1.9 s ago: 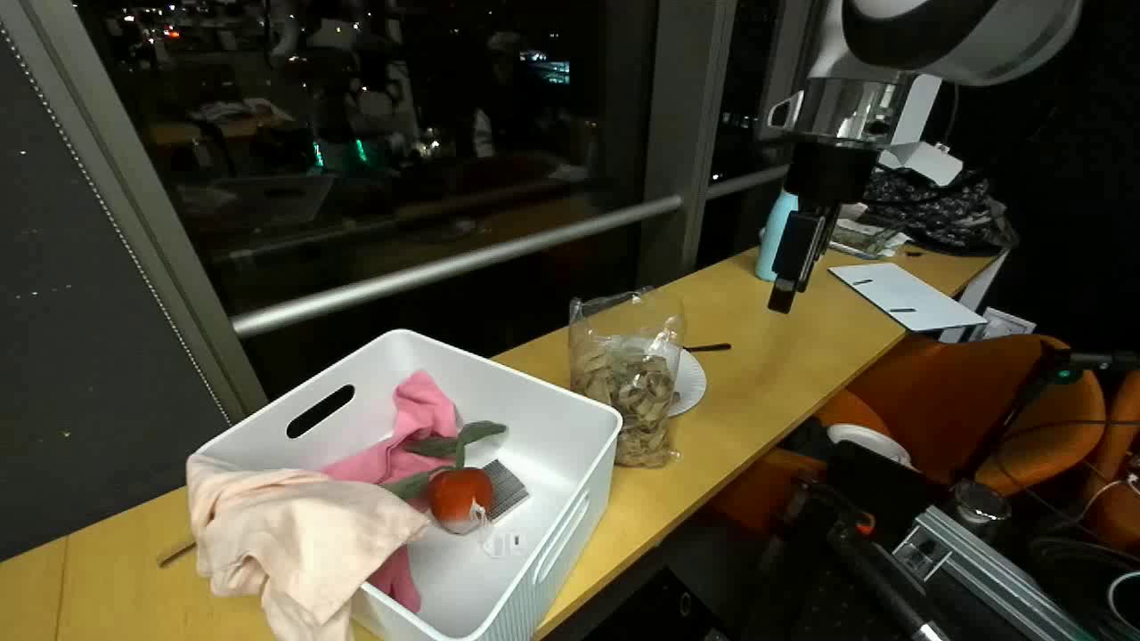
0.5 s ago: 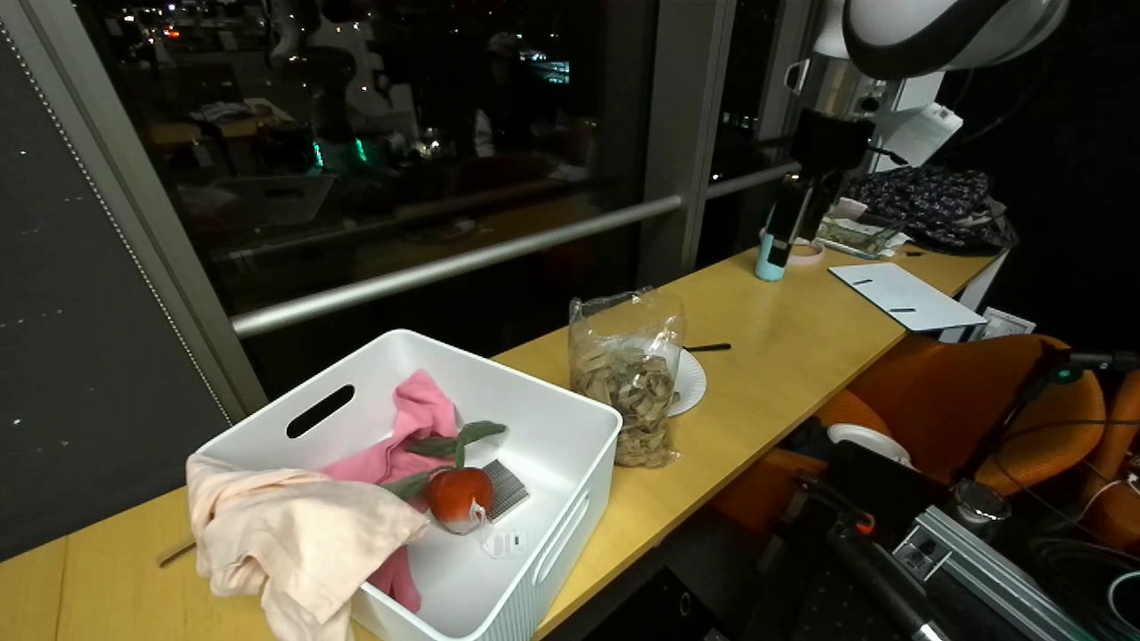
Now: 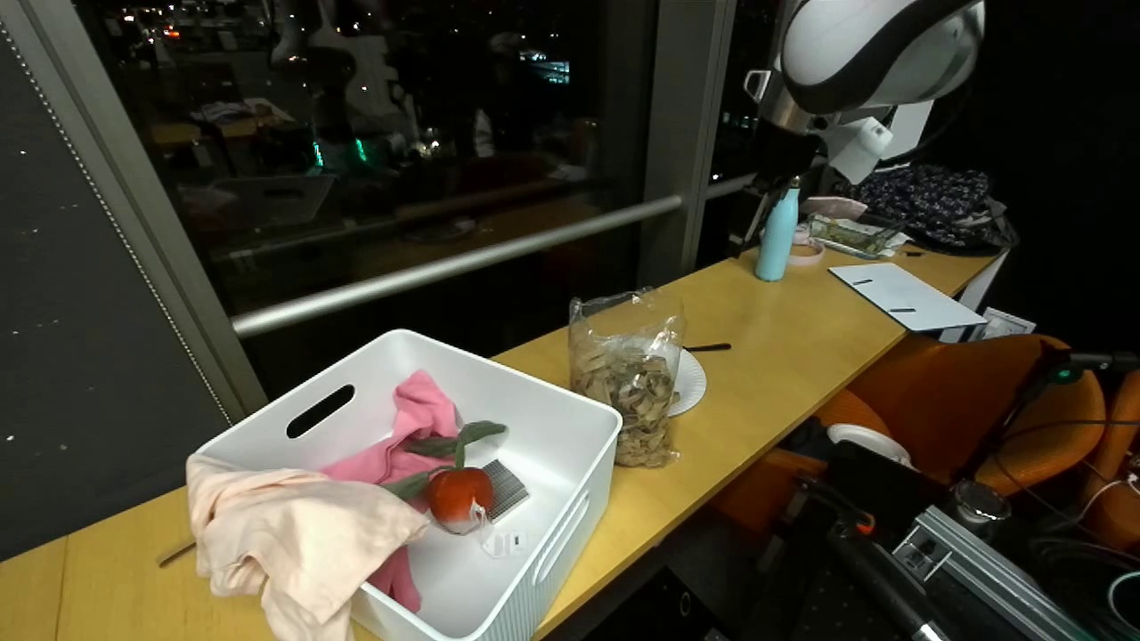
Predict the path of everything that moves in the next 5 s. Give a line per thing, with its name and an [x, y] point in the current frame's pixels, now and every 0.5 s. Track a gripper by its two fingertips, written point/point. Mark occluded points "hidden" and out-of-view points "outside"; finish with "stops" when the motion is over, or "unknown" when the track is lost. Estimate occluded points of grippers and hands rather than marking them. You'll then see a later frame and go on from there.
gripper: [757, 228]/[735, 254] [711, 257]/[697, 282] [700, 257]/[687, 284] [648, 270]/[641, 300] [621, 304]/[619, 336] [627, 302]/[625, 334] [625, 325]/[625, 356] [597, 348]/[600, 380] [614, 364]/[617, 397] [615, 369]/[617, 393] [614, 375]/[614, 381]

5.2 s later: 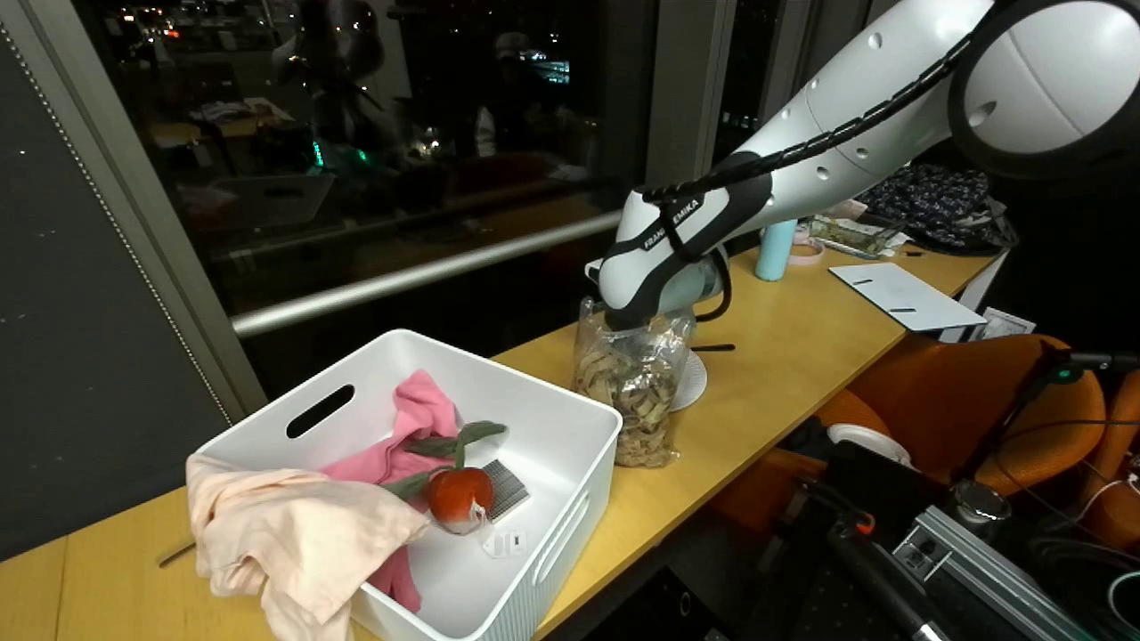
clump of tan chips: hidden hidden hidden [659, 346] [703, 283] [669, 233] [639, 241] [637, 265] [629, 285] [620, 306] [616, 332]
gripper: [614, 377]/[614, 379] [632, 380]/[632, 382] [640, 349]/[639, 351] [662, 331]/[660, 334] [707, 288]/[705, 290] [664, 219]/[662, 222] [628, 247]/[626, 250] [639, 276]/[638, 279] [621, 292]/[621, 295] [616, 317]/[616, 320] [615, 321]/[614, 334]

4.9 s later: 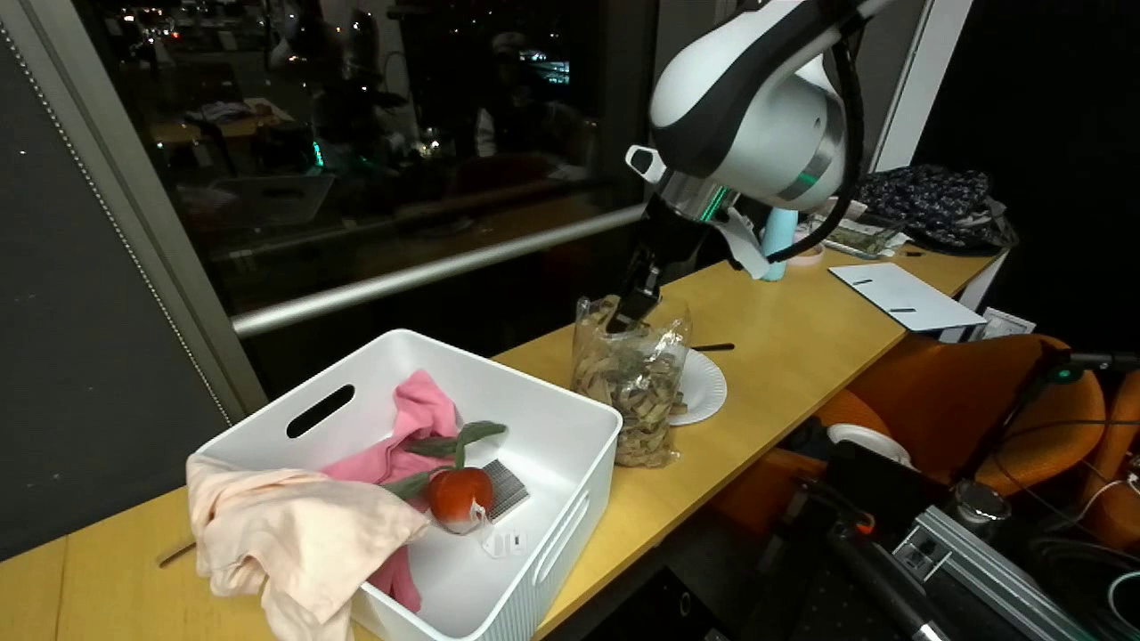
clump of tan chips: [616, 322] [616, 348] stops
gripper: [615, 324]/[614, 331] [619, 311]/[615, 337] [657, 273]/[649, 301] [714, 264]/[704, 284] [672, 313]/[667, 336] [666, 358]/[660, 383] [666, 362]/[658, 389] [651, 367]/[643, 395] [648, 381]/[642, 402] [648, 391]/[647, 395] [647, 387]/[647, 388]

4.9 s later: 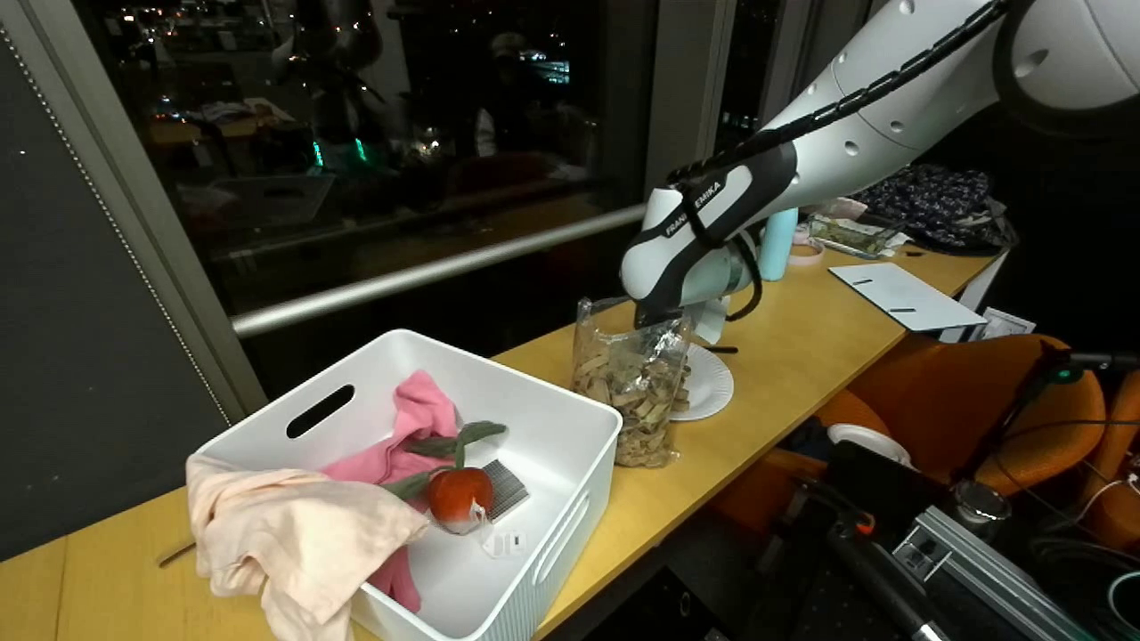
clump of tan chips: [673, 390] [676, 388] [680, 388] [684, 390] [685, 391] [686, 392] [685, 392] [684, 392] [682, 386] [691, 340] [707, 283]
gripper: [647, 389]/[647, 390] [659, 370]/[658, 371] [683, 370]/[682, 372] [685, 364]/[676, 382] [670, 360]/[657, 388] [667, 375]/[654, 401] [678, 384]/[666, 407] [671, 388]/[667, 394] [671, 383]/[670, 385] [684, 338]/[683, 339] [698, 282]/[696, 283]

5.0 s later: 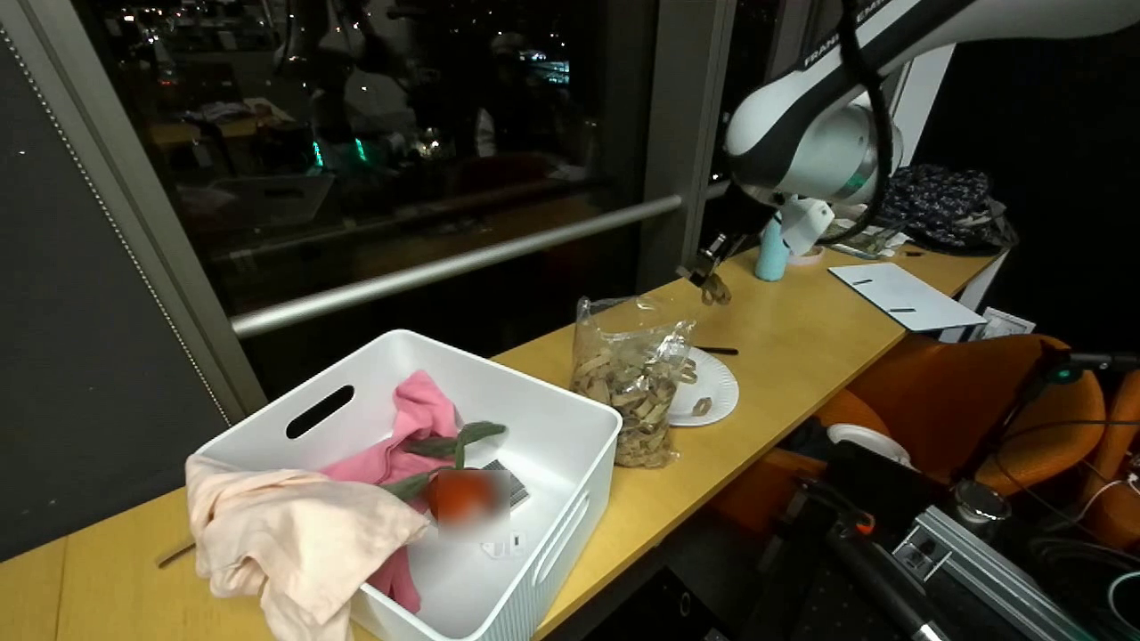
clump of tan chips: [707, 283] [725, 252] [670, 242] [652, 277] [635, 310] [628, 325] [622, 340] [623, 348] stops
gripper: [698, 282]/[696, 283] [713, 243]/[712, 245] [657, 234]/[656, 236] [632, 283]/[631, 286] [617, 306]/[617, 308] [598, 315]/[598, 318] [601, 315]/[599, 330] [621, 290]/[615, 326] [630, 275]/[622, 313] [654, 257]/[640, 286] [688, 254]/[672, 268]

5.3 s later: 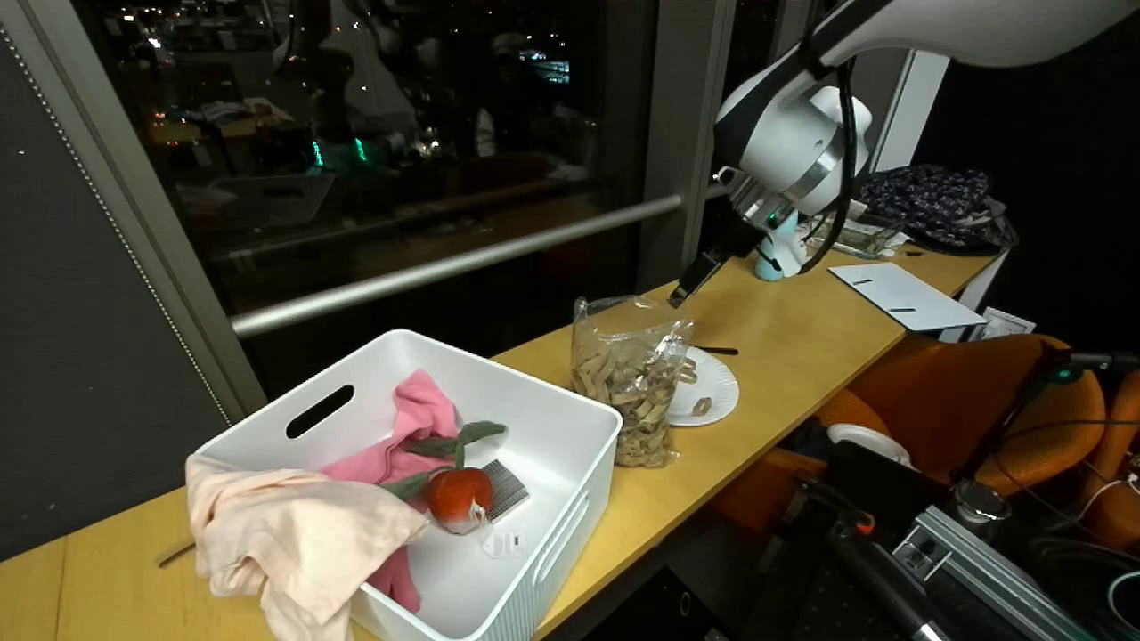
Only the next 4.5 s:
gripper: [688, 292]/[673, 306] [666, 321]/[648, 337] [654, 338]/[633, 355] [661, 342]/[638, 361] [658, 342]/[635, 360] [655, 356]/[642, 366] [650, 362]/[649, 363] [653, 361]/[652, 361] [652, 353]/[651, 354] [636, 353]/[635, 354]

